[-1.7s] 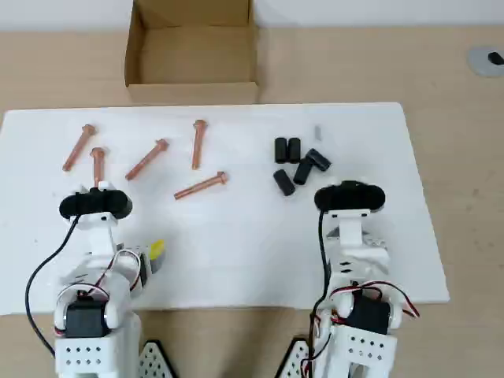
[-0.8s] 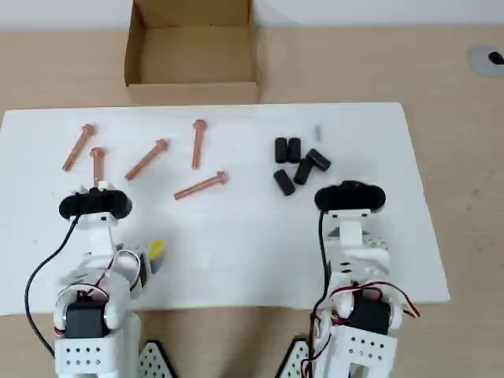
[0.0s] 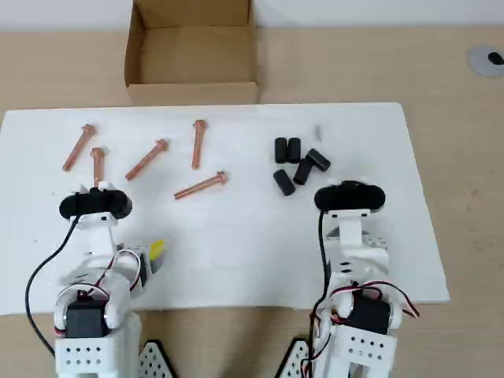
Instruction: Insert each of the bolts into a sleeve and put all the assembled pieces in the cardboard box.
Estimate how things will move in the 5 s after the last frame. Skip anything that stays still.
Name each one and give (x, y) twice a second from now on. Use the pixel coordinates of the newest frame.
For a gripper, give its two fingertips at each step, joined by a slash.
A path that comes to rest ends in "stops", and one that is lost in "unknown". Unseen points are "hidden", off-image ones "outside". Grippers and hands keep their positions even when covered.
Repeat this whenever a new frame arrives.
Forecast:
copper-coloured bolt: (98, 173) (98, 173) (98, 173) (98, 173) (98, 173) (98, 173) (98, 173) (101, 173) (103, 173) (106, 173) (108, 173)
left gripper: (163, 240)/(120, 238) (163, 239)/(120, 237) (162, 238)/(120, 236) (142, 221)/(110, 221) (107, 180)/(90, 181) (102, 155)/(81, 158) (103, 155)/(81, 162) (100, 152)/(79, 160) (97, 149)/(78, 158) (99, 147)/(80, 156) (119, 149)/(97, 157)
right gripper: (329, 232)/(346, 232) (329, 232)/(346, 232) (328, 232)/(345, 232) (338, 221)/(356, 222) (369, 184)/(390, 187) (370, 148)/(396, 149) (331, 142)/(361, 137) (329, 148)/(362, 143) (328, 155)/(363, 149) (328, 161)/(364, 154) (328, 161)/(364, 154)

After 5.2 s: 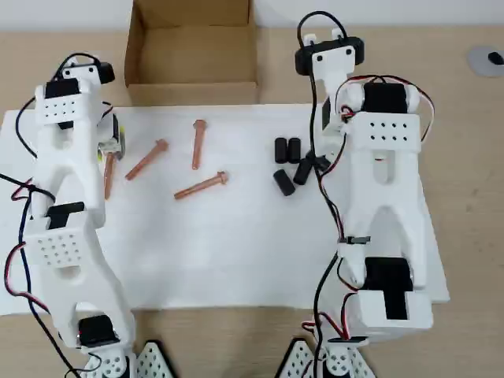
copper-coloured bolt: (109, 173) (109, 173) (99, 166) (81, 154) (80, 175) (82, 204) (83, 216) stops
black cylindrical sleeve: (318, 160) (318, 160) hidden hidden hidden hidden hidden hidden hidden (361, 116) (368, 107)
left gripper: (121, 150)/(99, 158) (123, 157)/(102, 164) (112, 151)/(93, 157) (92, 137)/(77, 140) (90, 161)/(75, 164) (92, 194)/(77, 197) (93, 207)/(77, 210) stops
right gripper: (328, 161)/(364, 154) (328, 161)/(364, 154) (319, 164)/(355, 156) (306, 168)/(341, 160) (295, 176)/(328, 166) (284, 185)/(315, 174) (282, 186)/(312, 173) (285, 182)/(315, 168) (286, 179)/(315, 165) (277, 183)/(305, 169) (273, 185)/(296, 174)

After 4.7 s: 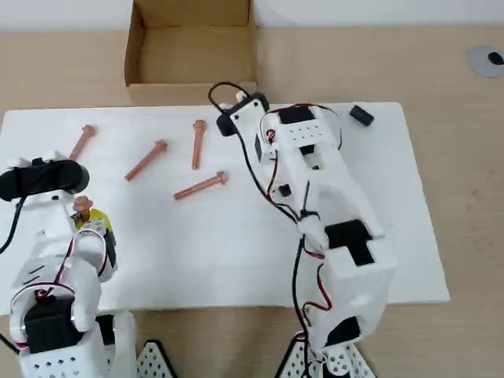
copper-coloured bolt: (86, 219) (86, 219) (80, 212) (66, 195) (88, 171) (132, 142) (201, 107) (299, 119) (329, 136) (328, 142) (323, 145)
black cylindrical sleeve: (282, 183) (281, 184) (283, 163) (289, 110) (306, 117) (331, 165) (333, 169) (335, 167) (328, 165) (322, 165) (318, 166)
black cylindrical sleeve: (361, 116) (372, 101) (381, 84) (386, 63) (388, 53) (389, 51) (389, 56) (386, 72) (383, 93) (382, 98) (382, 98)
left gripper: (94, 209)/(77, 213) (94, 209)/(77, 213) (86, 201)/(69, 206) (63, 179)/(49, 188) (82, 153)/(66, 163) (129, 125)/(107, 133) (205, 88)/(177, 96) (316, 111)/(291, 104) (347, 137)/(326, 119) (345, 143)/(325, 125) (341, 146)/(320, 128)
right gripper: (273, 184)/(301, 171) (273, 185)/(293, 176) (275, 165)/(292, 158) (281, 112)/(300, 105) (297, 118)/(318, 110) (319, 163)/(342, 154) (320, 166)/(344, 157) (321, 164)/(345, 155) (316, 164)/(339, 155) (311, 165)/(333, 156) (306, 166)/(329, 158)

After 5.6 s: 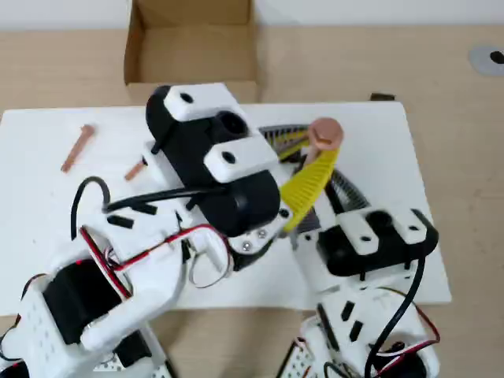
copper-coloured bolt: (317, 149) (321, 144) (323, 146) (322, 150) (318, 144) (314, 142) (313, 146) (310, 154) (307, 163) (297, 144) (275, 82)
left gripper: (335, 148)/(314, 132) (341, 143)/(317, 127) (343, 144)/(320, 129) (341, 149)/(319, 135) (336, 141)/(314, 130) (331, 138)/(310, 128) (329, 142)/(310, 132) (328, 151)/(299, 135) (327, 161)/(288, 138) (281, 158)/(243, 137) (168, 134)/(147, 128)
right gripper: (301, 168)/(323, 160) (301, 168)/(323, 160) (301, 168)/(323, 160) (301, 168)/(323, 160) (298, 167)/(321, 159) (297, 167)/(319, 159) (296, 168)/(318, 160) (296, 168)/(318, 160) (296, 168)/(319, 160) (287, 146)/(310, 138) (265, 91)/(286, 83)

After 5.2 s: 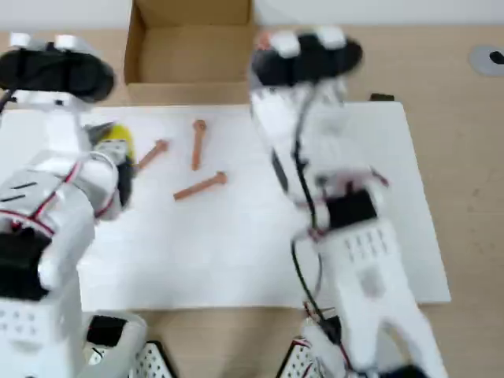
copper-coloured bolt: (266, 57) hidden hidden hidden hidden (232, 64) stops
left gripper: (123, 125)/(109, 124) (119, 152)/(101, 152) (118, 172)/(97, 172) (121, 182)/(99, 182) (122, 193)/(99, 191) (154, 187)/(128, 182) (143, 146)/(116, 145) (112, 128)/(89, 127) (96, 137)/(76, 130) (90, 149)/(76, 139) (95, 139)/(81, 131)
right gripper: (257, 69)/(277, 61) (237, 57)/(254, 51) (226, 57)/(241, 52) (229, 69)/(246, 64) (229, 69)/(251, 62) (247, 49)/(273, 43) (330, 33)/(359, 31) (390, 33)/(422, 34) (412, 35)/(444, 38) (421, 35)/(454, 39) (421, 35)/(454, 39)

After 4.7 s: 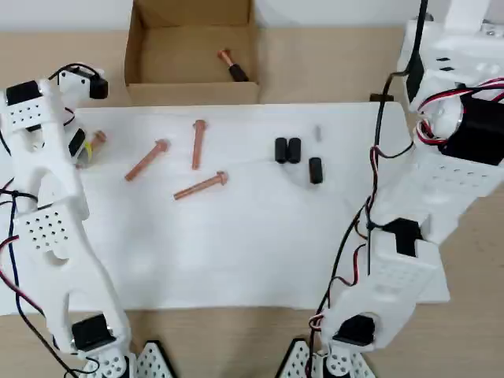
copper-coloured bolt: (87, 154) hidden hidden (76, 146) (100, 171) (106, 177) stops
copper-coloured bolt: (147, 159) (147, 159) (147, 159) (147, 159) (152, 164) (155, 169) stops
left gripper: (91, 154)/(80, 145) (97, 129)/(83, 121) (94, 129)/(80, 121) (87, 133)/(75, 125) (91, 123)/(80, 117) (95, 127)/(83, 118) (106, 165)/(87, 146) (122, 188)/(102, 165) (120, 181)/(102, 162) (110, 176)/(97, 159) (113, 176)/(101, 159)
right gripper: (421, 35)/(454, 39) (421, 35)/(454, 39) (421, 35)/(454, 39) (415, 37)/(447, 41) (413, 37)/(446, 41) (413, 37)/(445, 41) (405, 37)/(437, 41) (379, 38)/(411, 39) stops

